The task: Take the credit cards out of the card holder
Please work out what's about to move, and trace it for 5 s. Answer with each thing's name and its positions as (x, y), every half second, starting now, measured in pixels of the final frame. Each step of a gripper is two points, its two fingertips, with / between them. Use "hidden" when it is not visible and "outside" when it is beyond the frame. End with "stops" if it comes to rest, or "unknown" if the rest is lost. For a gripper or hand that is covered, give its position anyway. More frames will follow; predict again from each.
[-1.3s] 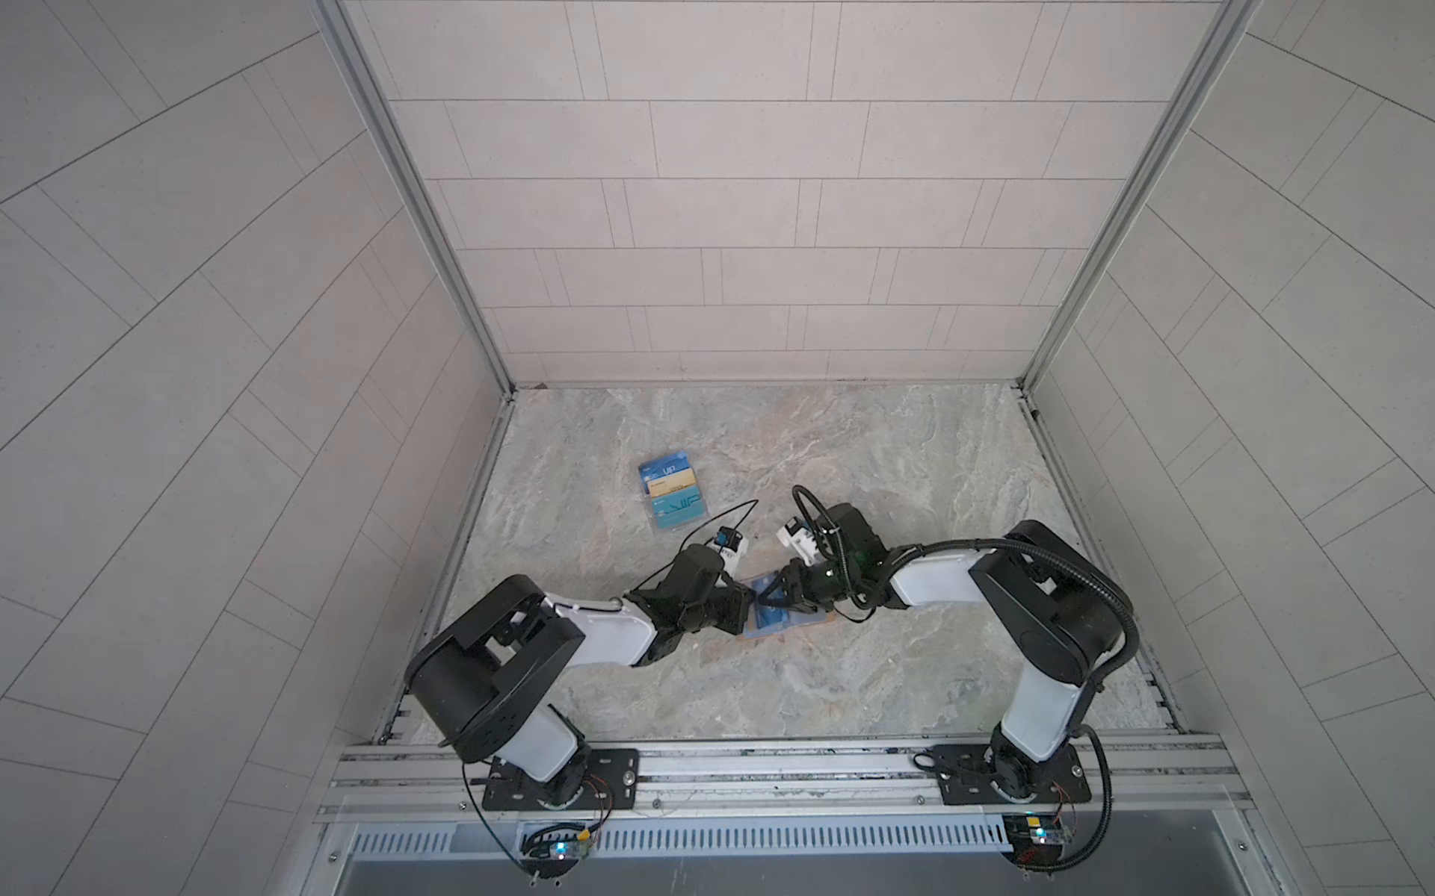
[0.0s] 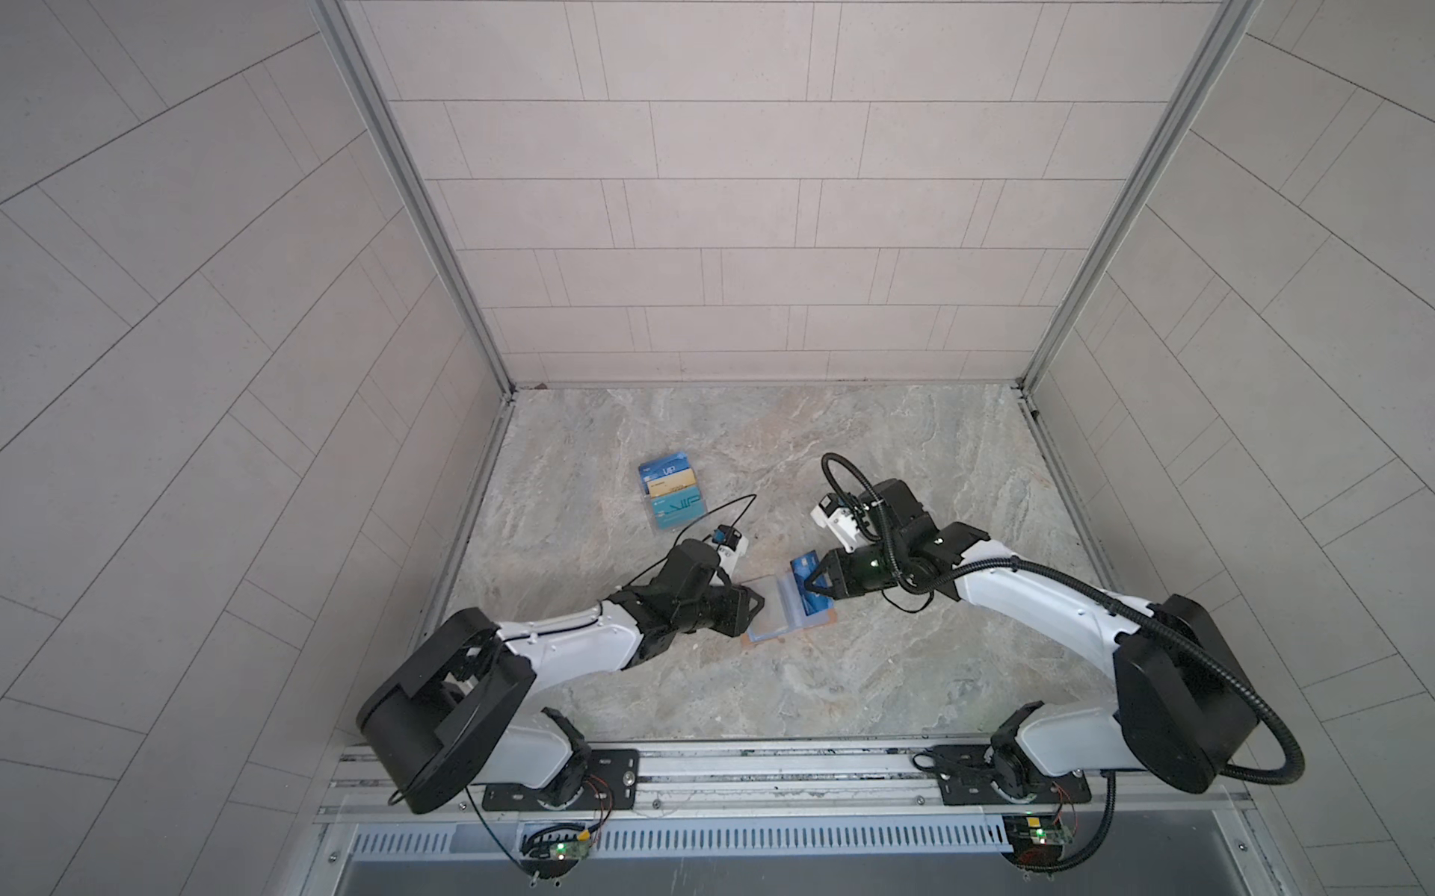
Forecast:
blue VIP credit card: (809, 582) (804, 598) (798, 613) (794, 624) (782, 597) (767, 555) (765, 529) (769, 529) (775, 551) (772, 591) (762, 616)
left gripper: (765, 598)/(760, 607) (773, 601)/(768, 612) (781, 604)/(776, 617) (788, 609)/(784, 620) (773, 590)/(771, 595) (756, 552)/(753, 559) (752, 530)/(750, 536) (754, 529)/(753, 536) (757, 545)/(757, 556) (751, 581)/(756, 598) (745, 589)/(754, 609)
right gripper: (805, 582)/(809, 589) (798, 597)/(802, 604) (792, 611)/(795, 618) (786, 623)/(789, 629) (794, 601)/(791, 616) (791, 565)/(785, 580) (780, 542)/(776, 551) (779, 540)/(775, 548) (788, 559)/(785, 567) (787, 596)/(787, 603) (782, 617)/(782, 624)

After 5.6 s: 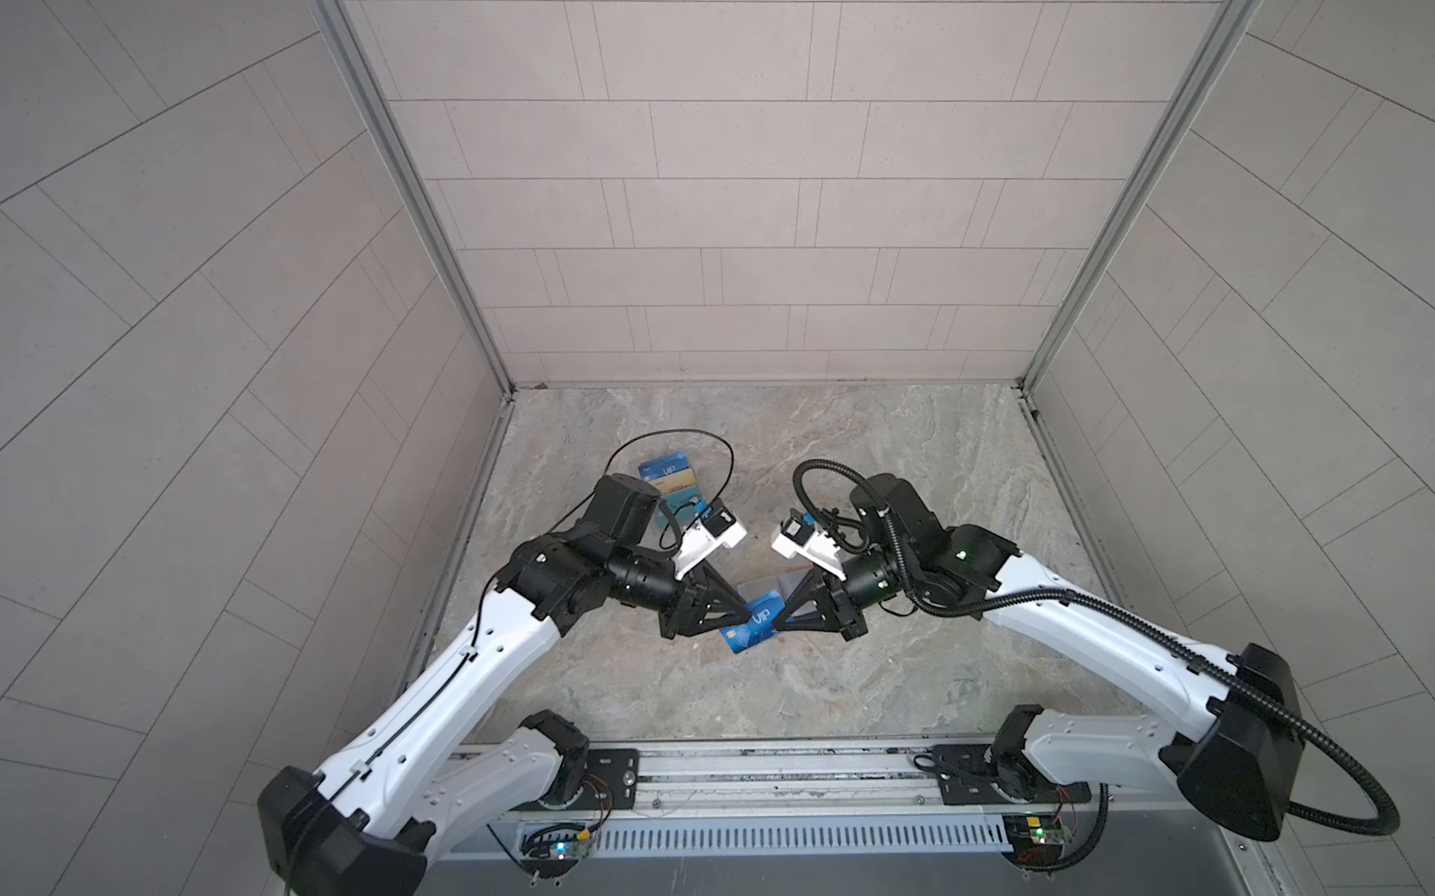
blue VIP credit card: (756, 620) (749, 625) (736, 601) (716, 558) (694, 510) (672, 462) (668, 457) (667, 463) stops
left gripper: (749, 612)/(749, 618) (749, 620)/(747, 627) (736, 594)/(734, 601) (716, 553)/(713, 559) (694, 508)/(691, 514) (672, 464)/(668, 468) (669, 457)/(664, 462) (670, 460)/(665, 465) (670, 464)/(666, 468) (668, 460)/(656, 468) (666, 455)/(643, 468)
right gripper: (776, 620)/(776, 627) (769, 625)/(771, 632) (788, 576)/(779, 598) (806, 568)/(802, 593) (825, 569)/(830, 595) (844, 571)/(858, 598) (846, 574)/(863, 600) stops

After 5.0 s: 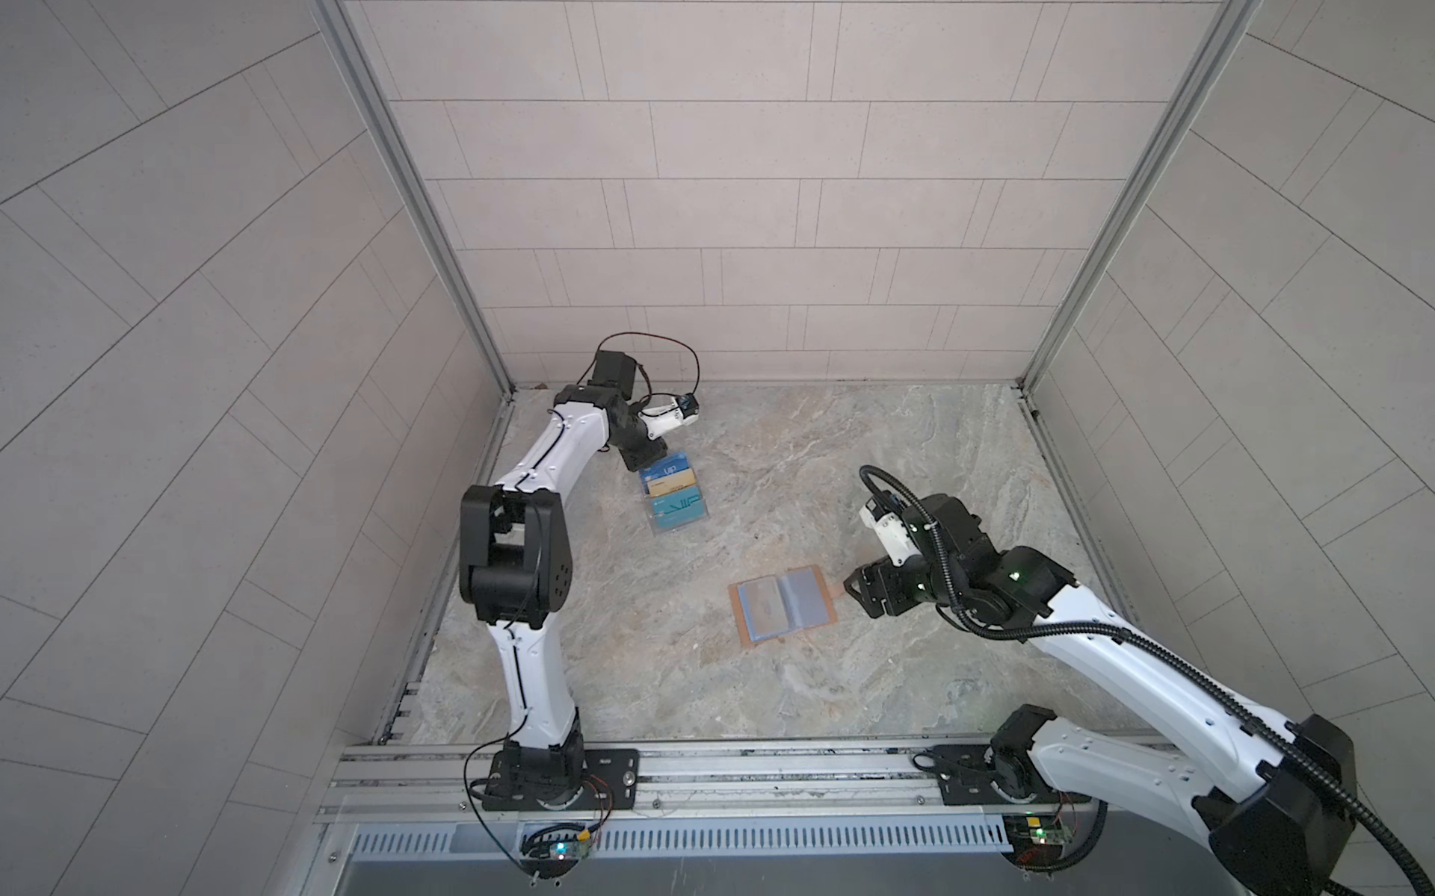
left gripper: (666, 455)/(643, 468) (669, 468)/(643, 495) (704, 549)/(684, 580) (731, 587)/(717, 606) (739, 599)/(734, 607) stops
right gripper: (843, 582)/(863, 609) (826, 577)/(847, 603) (797, 582)/(816, 607) (765, 588)/(780, 616) (749, 589)/(765, 620) (747, 591)/(762, 622) (748, 594)/(762, 624) (749, 597)/(762, 627) (758, 597)/(771, 626) (769, 596)/(783, 625) (791, 594)/(806, 621)

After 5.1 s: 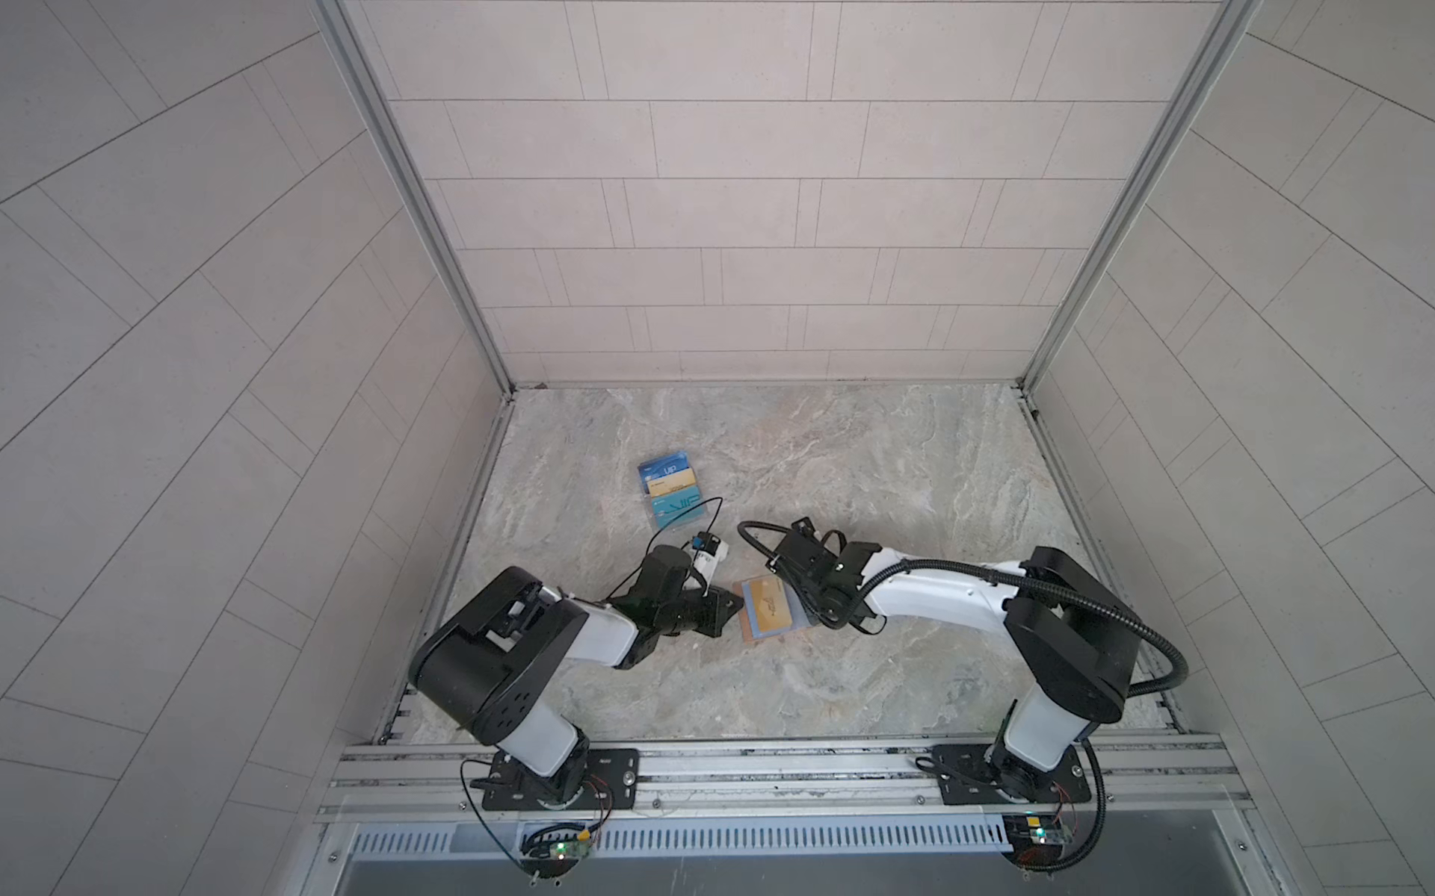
right gripper: (796, 594)/(812, 620) (809, 589)/(824, 617) (791, 592)/(805, 615) (774, 600)/(787, 612) (775, 601)/(783, 609) stops

